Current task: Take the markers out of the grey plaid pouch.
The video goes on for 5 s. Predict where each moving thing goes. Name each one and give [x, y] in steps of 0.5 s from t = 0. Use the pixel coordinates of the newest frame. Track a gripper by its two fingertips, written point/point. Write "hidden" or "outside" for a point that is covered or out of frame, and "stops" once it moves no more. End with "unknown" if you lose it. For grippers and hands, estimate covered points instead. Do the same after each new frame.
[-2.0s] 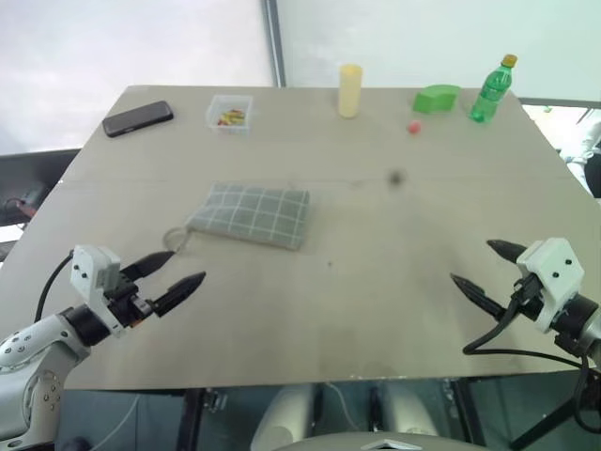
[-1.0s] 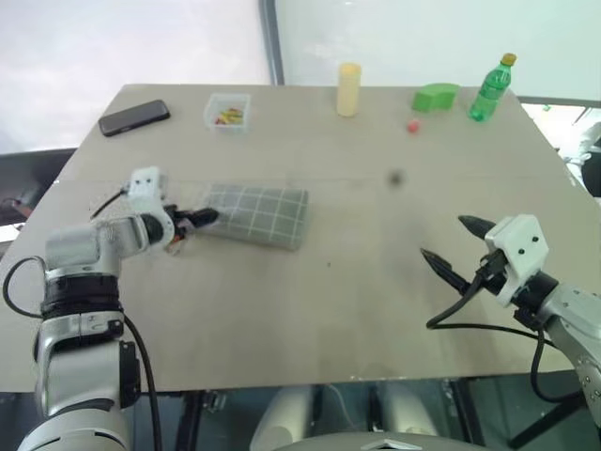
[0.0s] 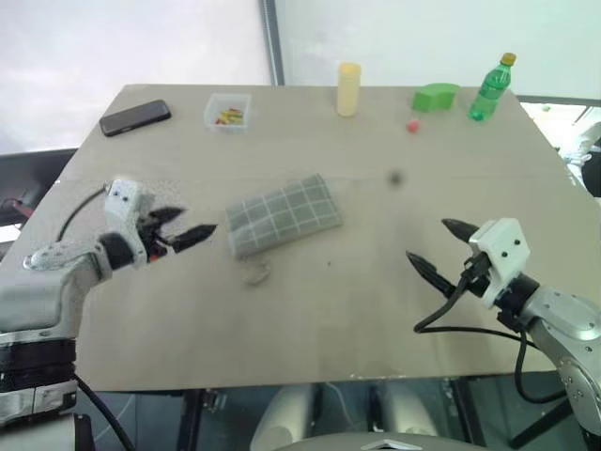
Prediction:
grey plaid pouch: [285, 215] [285, 215] [285, 215] [298, 212] [301, 210] [304, 202] [319, 189] [344, 192] [344, 198] stops
left gripper: [186, 209]/[217, 225] [230, 212]/[236, 252] [228, 220]/[227, 251] [262, 209]/[257, 240] [266, 204]/[261, 237] [267, 200]/[262, 217] [279, 181]/[274, 188] [300, 176]/[297, 182] [300, 187]/[298, 193] stops
right gripper: [441, 220]/[406, 251] [449, 226]/[411, 256] [454, 227]/[415, 256] [452, 225]/[412, 254] [405, 229]/[377, 280] [399, 222]/[370, 269] [380, 212]/[352, 249] [331, 205]/[314, 219] [314, 192]/[310, 197] stops

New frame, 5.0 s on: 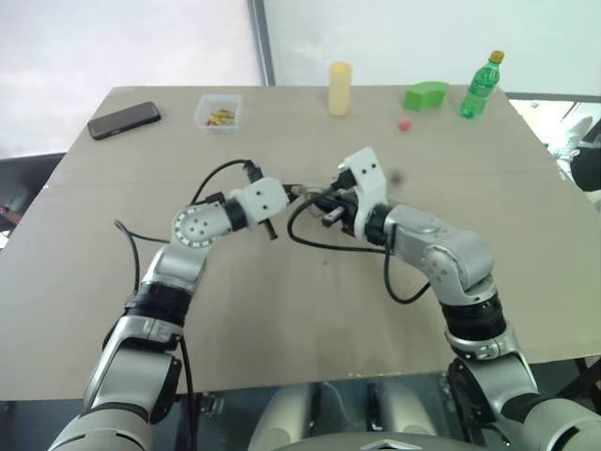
grey plaid pouch: [346, 199] [329, 194] [334, 197] [338, 197] [342, 202] [346, 208] [347, 204] [341, 193] stops
green highlighter marker: hidden hidden hidden hidden hidden hidden [359, 201] [411, 185] hidden hidden [462, 236]
left gripper: [301, 186]/[300, 192] [278, 180]/[279, 187] [284, 179]/[285, 186] [289, 179]/[291, 186] [296, 188]/[298, 195] [301, 199]/[303, 207] [305, 200]/[307, 207] [296, 193]/[299, 198] [290, 193]/[292, 198] [287, 197]/[290, 203] [294, 200]/[297, 206]
right gripper: [310, 194]/[307, 197] [418, 209]/[416, 213] [417, 208]/[396, 219] [367, 209]/[359, 212] [346, 203]/[341, 208] [329, 196]/[326, 203] [333, 192]/[330, 197] [408, 181]/[403, 190] [436, 201]/[426, 213] [402, 197]/[384, 215] [345, 191]/[334, 200]

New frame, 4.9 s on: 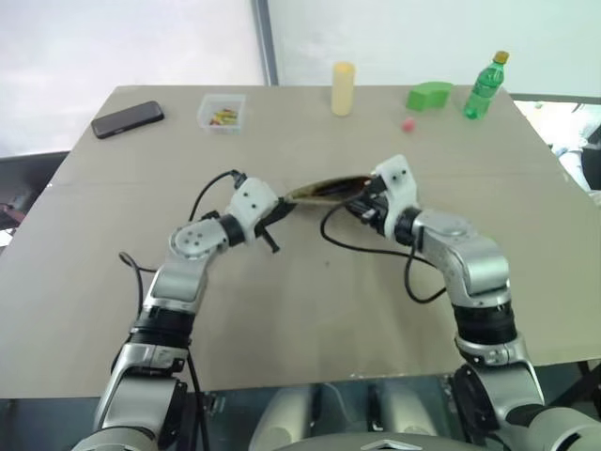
grey plaid pouch: [337, 190] [340, 207] [340, 202] [337, 199] [337, 202] [334, 205] [333, 206] stops
left gripper: [294, 198]/[297, 204] [296, 209]/[299, 215] [311, 212]/[313, 219] [307, 210]/[310, 217] [311, 210]/[314, 217] [310, 216]/[313, 224] [314, 221]/[316, 228] [316, 223]/[318, 230] [315, 223]/[317, 230] [315, 226]/[317, 233] [309, 223]/[311, 231]
right gripper: [349, 191]/[338, 199] [326, 195]/[318, 201] [340, 188]/[329, 201] [335, 184]/[324, 197] [335, 188]/[324, 201] [333, 192]/[322, 203] [332, 195]/[321, 206] [332, 195]/[320, 206] [332, 195]/[320, 206] [332, 193]/[320, 205] [329, 199]/[320, 210]

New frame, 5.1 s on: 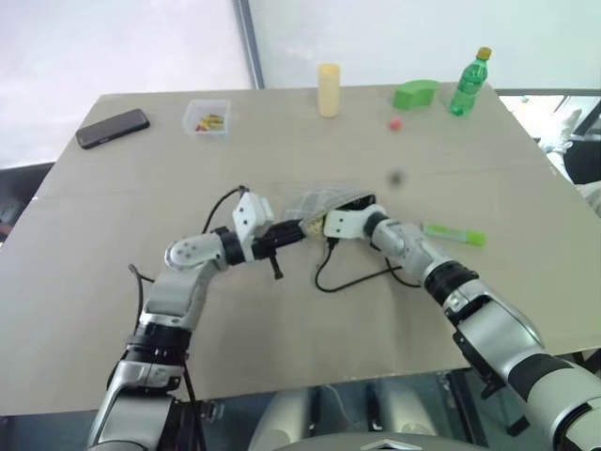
grey plaid pouch: [330, 210] [343, 218] [365, 236] [368, 238] [383, 238] [370, 248] [368, 253] [368, 249] [364, 247] [361, 233] [349, 199]
green highlighter marker: [453, 234] [459, 237] hidden hidden [463, 236] hidden hidden hidden hidden hidden [473, 240]
black marker with red cap: hidden hidden hidden hidden hidden hidden hidden hidden [367, 233] [393, 171] [511, 82]
left gripper: [307, 223]/[310, 230] [309, 228]/[311, 234] [326, 240]/[328, 246] [335, 245]/[336, 250] [338, 238]/[340, 242] [335, 255]/[336, 260] [330, 260]/[331, 266] [329, 254]/[331, 260] [325, 247]/[328, 251] [322, 233]/[326, 237] [299, 205]/[304, 211]
right gripper: [329, 200]/[320, 211] [332, 217]/[327, 226] [355, 231]/[352, 242] [359, 232]/[357, 242] [389, 229]/[386, 239] [366, 246]/[363, 256] [359, 251]/[357, 259] [362, 249]/[360, 255] [364, 229]/[362, 237] [393, 168]/[388, 180] [508, 81]/[498, 89]

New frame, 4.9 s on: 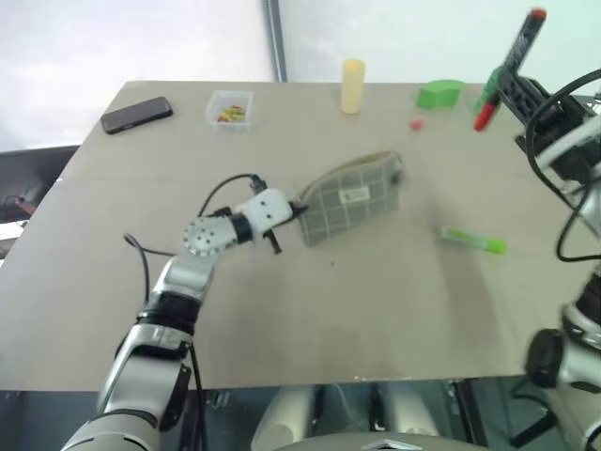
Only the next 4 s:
grey plaid pouch: [350, 197] [346, 205] [342, 212] [339, 216] [341, 217] [343, 217] [330, 217] [285, 217] [248, 228]
green highlighter marker: [473, 241] [470, 239] [467, 238] [465, 237] [466, 237] [468, 238] [467, 238] [456, 234] [460, 235]
black marker with red cap: [510, 70] [516, 133] [523, 197] [531, 250] [532, 252] [534, 253] [533, 253] [521, 247] [525, 249]
left gripper: [304, 204]/[308, 208] [279, 211]/[286, 224] [254, 219]/[264, 241] [215, 236]/[234, 264] [217, 242]/[237, 268] [219, 248]/[239, 272] [239, 243]/[251, 267] [230, 234]/[229, 252] [200, 274]/[206, 290]
right gripper: [507, 71]/[499, 79] [511, 120]/[496, 128] [516, 168]/[493, 178] [516, 194]/[473, 219] [527, 221]/[483, 247] [538, 249]/[493, 275] [528, 251]/[486, 280] [518, 246]/[474, 277] [497, 246]/[459, 280]

